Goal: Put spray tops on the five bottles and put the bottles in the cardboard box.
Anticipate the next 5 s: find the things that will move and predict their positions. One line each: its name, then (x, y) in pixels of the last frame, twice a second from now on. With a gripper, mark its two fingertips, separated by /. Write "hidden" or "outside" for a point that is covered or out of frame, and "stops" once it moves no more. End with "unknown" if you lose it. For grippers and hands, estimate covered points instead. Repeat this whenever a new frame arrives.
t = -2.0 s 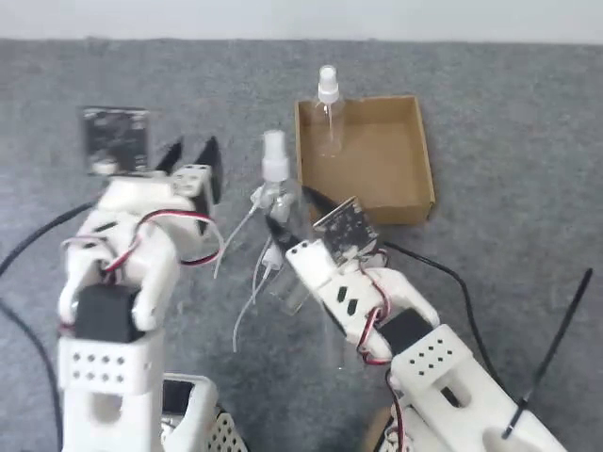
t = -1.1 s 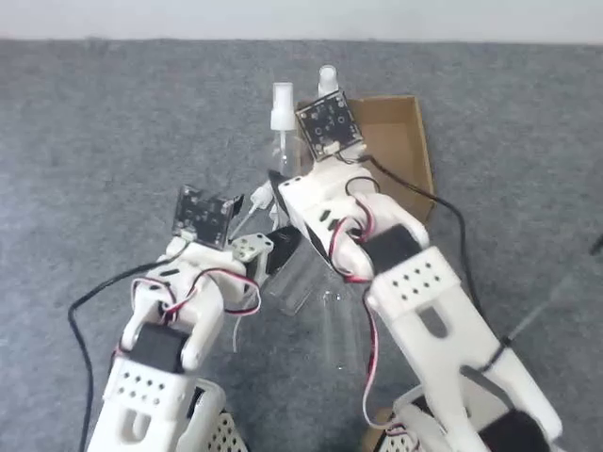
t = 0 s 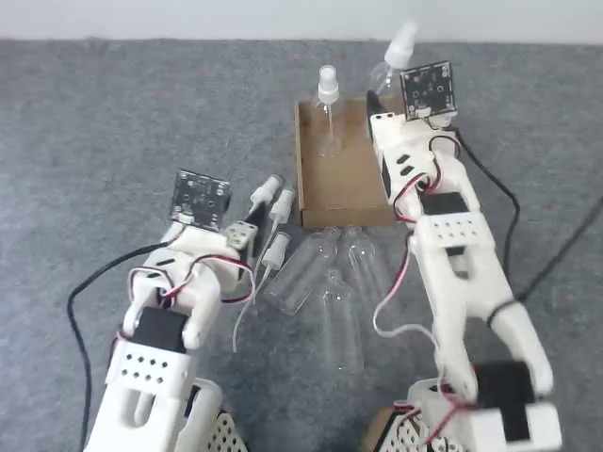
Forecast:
clear bottle with white spray top: (391, 77) (387, 88) (382, 99) (381, 102) (382, 102) (385, 98) (388, 99) (390, 102) (393, 102) stops
left gripper: (229, 193)/(264, 202) (222, 192)/(251, 198) (214, 190)/(237, 194) stops
right gripper: (370, 91)/(405, 89) (368, 101)/(402, 98) (365, 110)/(398, 107) (365, 112)/(398, 109) (366, 112)/(398, 109) (369, 107)/(402, 106) (372, 108)/(405, 107) (372, 113)/(408, 110) (375, 115)/(417, 112) (376, 116)/(421, 112) (377, 113)/(422, 108)

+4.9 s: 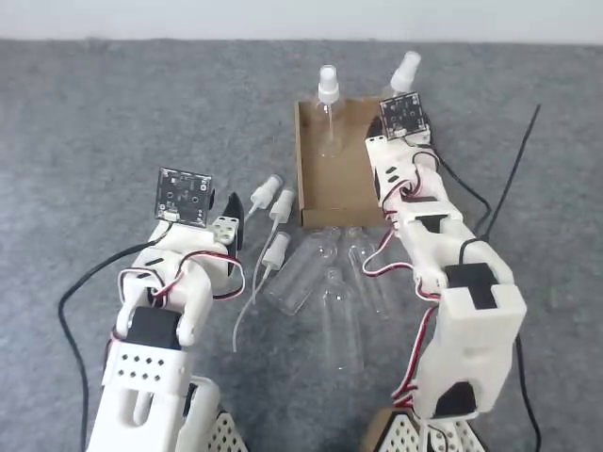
clear plastic bottle: (370, 273) (370, 273) (370, 273) (372, 272) (375, 269) (379, 267) (400, 274) (479, 271) (525, 265) stops
left gripper: (213, 190)/(235, 193) (213, 190)/(235, 193) (213, 190)/(235, 193) (213, 190)/(235, 193) (213, 190)/(235, 193) (213, 190)/(235, 193) (213, 191)/(235, 194) (220, 193)/(243, 197) (233, 181)/(258, 186) (239, 178)/(266, 185) (247, 186)/(274, 194)
right gripper: (378, 116)/(422, 110) (374, 102)/(421, 97) (377, 131)/(425, 124) (375, 176)/(419, 167) (369, 230)/(408, 221) (364, 274)/(399, 265) (390, 292)/(422, 279) (468, 299)/(500, 285) (509, 295)/(544, 281) stops

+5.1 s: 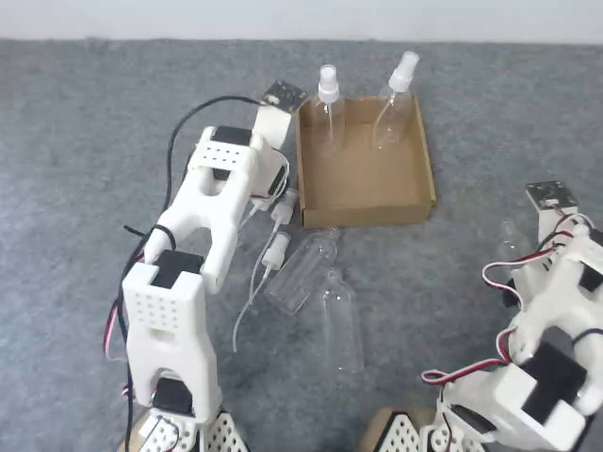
clear plastic bottle: (523, 266) (523, 266) (524, 264) (526, 263) hidden hidden hidden (285, 260) (273, 269) (276, 270) (279, 264)
white spray top with tube: (253, 212) (249, 209) (225, 231) (213, 254) hidden hidden hidden (137, 137) (162, 127) (193, 135) (229, 160)
left gripper: (249, 187)/(276, 196) (253, 186)/(271, 193) (231, 202)/(249, 208) (214, 235)/(232, 241) (209, 250)/(227, 256) (205, 246)/(224, 251) (180, 206)/(202, 209) (121, 115)/(151, 110) (127, 78)/(156, 71) (163, 87)/(192, 80) (203, 115)/(230, 109)
right gripper: (507, 294)/(542, 281) (507, 294)/(542, 281) (508, 293)/(543, 280) (508, 275)/(542, 264) (504, 248)/(536, 241) (500, 243)/(531, 236) (439, 239)/(470, 229) (292, 240)/(325, 219) (236, 261)/(268, 230) (236, 261)/(269, 227) (241, 256)/(275, 224)

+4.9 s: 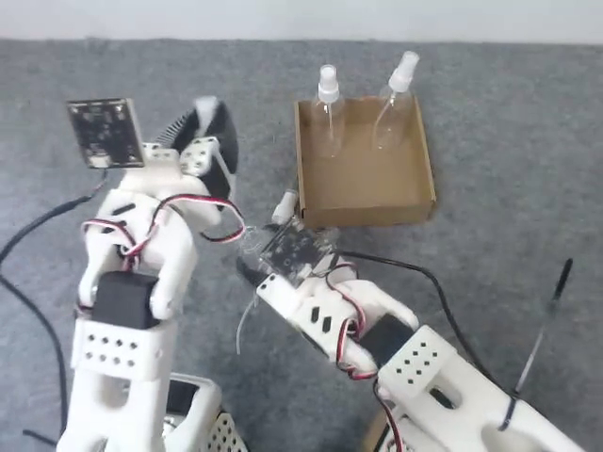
clear plastic bottle: (277, 268) (285, 249) (285, 250) (288, 248) (286, 250) (286, 250) (286, 250) (286, 250) (286, 251) (296, 240) (305, 209)
white spray top with tube: (222, 153) (256, 185) (275, 215) (275, 209) (277, 212) (278, 212) (277, 212) (277, 214) (276, 218) (288, 207) (300, 171)
left gripper: (195, 107)/(222, 101) (236, 146)/(262, 142) (261, 175)/(285, 178) (240, 170)/(278, 176) (223, 144)/(260, 148) (222, 155)/(259, 159) (215, 147)/(256, 150) (231, 143)/(269, 149) (239, 151)/(275, 158) (217, 166)/(255, 170) (199, 197)/(236, 200)
right gripper: (237, 259)/(270, 226) (256, 245)/(296, 215) (257, 246)/(296, 215) (261, 241)/(297, 208) (259, 236)/(298, 211) (260, 236)/(298, 210) (259, 236)/(298, 211) (259, 237)/(298, 211) (259, 238)/(297, 212) (269, 227)/(308, 203) (277, 195)/(318, 172)

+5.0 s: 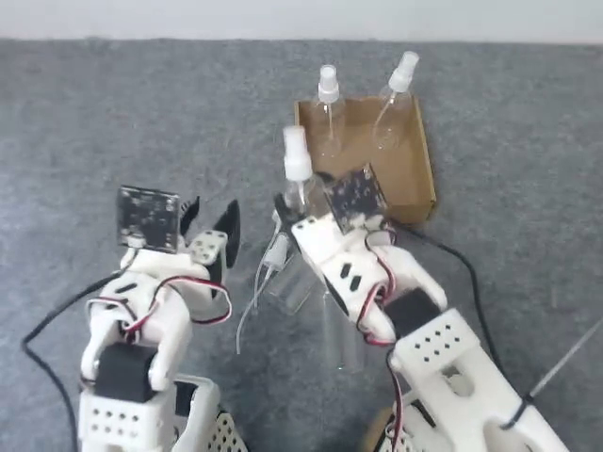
clear plastic bottle: (305, 209) (285, 167) (301, 192) (331, 163) (331, 150) (327, 158) (326, 163) (326, 163) (327, 163) (330, 162) (334, 162)
white spray top with tube: (300, 171) (280, 127) (299, 149) (334, 122) (337, 112) (330, 124) (329, 131) (329, 131) (330, 131) (333, 129) (338, 129)
left gripper: (199, 197)/(236, 200) (241, 219)/(303, 244) (245, 213)/(304, 242) (209, 213)/(260, 218) (170, 193)/(177, 194) stops
right gripper: (277, 195)/(318, 172) (259, 156)/(301, 140) (269, 175)/(318, 158) (301, 137)/(351, 128) (313, 122)/(351, 120) (312, 135)/(347, 130) (311, 139)/(346, 134) (309, 138)/(349, 133) (308, 137)/(353, 132) stops

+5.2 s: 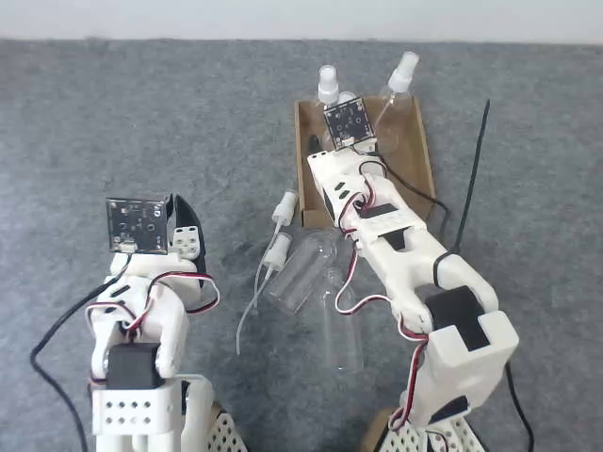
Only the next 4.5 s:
white spray top with tube: (277, 230) (277, 230) (277, 230) (277, 230) (277, 230) (277, 230) (277, 230) (266, 225) (252, 218) (246, 216)
left gripper: (171, 195)/(177, 195) (171, 195)/(177, 195) (171, 195)/(177, 195) (171, 196)/(178, 196) (175, 198)/(187, 199) (184, 203)/(211, 204) (235, 203)/(273, 210) (250, 195)/(285, 202) (252, 185)/(283, 191) (254, 181)/(284, 187)
right gripper: (313, 135)/(357, 132) (313, 101)/(360, 98) (308, 177)/(354, 165) (310, 299)/(346, 282) (357, 323)/(390, 310) (448, 313)/(480, 303) (488, 309)/(520, 303) (495, 306)/(527, 300) (497, 303)/(529, 297) (497, 301)/(529, 296)

